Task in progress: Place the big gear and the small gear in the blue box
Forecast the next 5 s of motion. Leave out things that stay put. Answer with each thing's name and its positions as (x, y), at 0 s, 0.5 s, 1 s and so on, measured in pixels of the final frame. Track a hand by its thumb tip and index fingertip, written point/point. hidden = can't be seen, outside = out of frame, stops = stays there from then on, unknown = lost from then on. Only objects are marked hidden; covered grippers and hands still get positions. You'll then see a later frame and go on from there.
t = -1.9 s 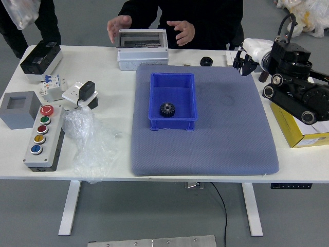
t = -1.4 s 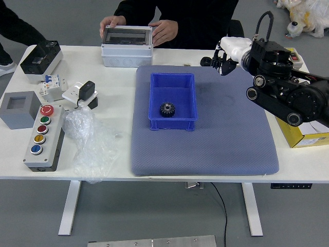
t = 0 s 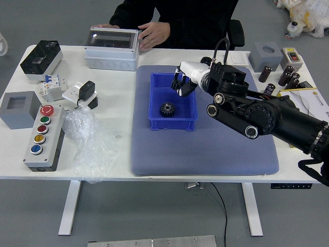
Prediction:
small black gear: (177, 85) (166, 102) (166, 102) (166, 102) (172, 102) (179, 102) (186, 102) (193, 102) (199, 102) (206, 102) (213, 102)
big black gear: (167, 110) (167, 110) (167, 110) (167, 110) (172, 110) (178, 110) (183, 111) (188, 111) (193, 112) (199, 112) (204, 113)
white and black robot hand: (179, 93)/(173, 84) (174, 95)/(174, 84) (180, 90)/(184, 78) (205, 79)/(211, 67) (210, 79)/(216, 66) (215, 79)/(221, 66) (221, 78)/(226, 66) (226, 78)/(231, 65) (231, 78)/(236, 65) (236, 77)/(241, 64) (241, 77)/(246, 64)
human hand on the left: (114, 27)/(92, 28) (109, 30)/(85, 35) (115, 7)/(107, 9) (168, 39)/(161, 41) (167, 42)/(161, 45) (166, 45)/(160, 48) (165, 48)/(159, 52) (164, 51)/(158, 55) (163, 54)/(157, 59) (162, 57)/(156, 62) (161, 60)/(155, 66)
human hand on the right: (139, 27)/(139, 38) (155, 23)/(155, 34) (175, 26)/(175, 31) outside outside outside outside outside outside outside outside

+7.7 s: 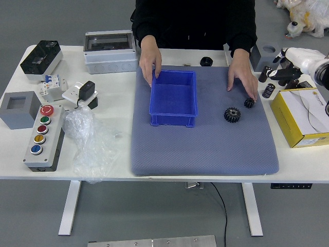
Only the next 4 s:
white and black robot hand: (269, 75)/(274, 61) (264, 76)/(270, 64) (262, 78)/(267, 67) (265, 68)/(272, 57) (262, 72)/(268, 60) (260, 84)/(261, 68) (258, 91)/(257, 74) (254, 95)/(252, 80) (254, 97)/(252, 81)
human hand on the left: (157, 77)/(151, 85) (160, 54)/(142, 68) (176, 15)/(175, 20) (161, 39)/(158, 43) (155, 48)/(151, 51) stops
human hand on the right: (229, 90)/(254, 99) (226, 83)/(255, 92) (187, 12)/(192, 16) (198, 39)/(203, 42) (204, 49)/(208, 52) (204, 49)/(208, 52) outside outside (202, 49)/(207, 52)

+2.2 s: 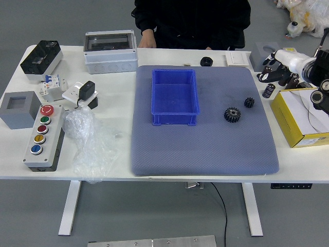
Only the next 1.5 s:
white and black robot hand: (260, 78)/(264, 64) (261, 87)/(260, 71) (256, 93)/(254, 77) (254, 96)/(252, 80)

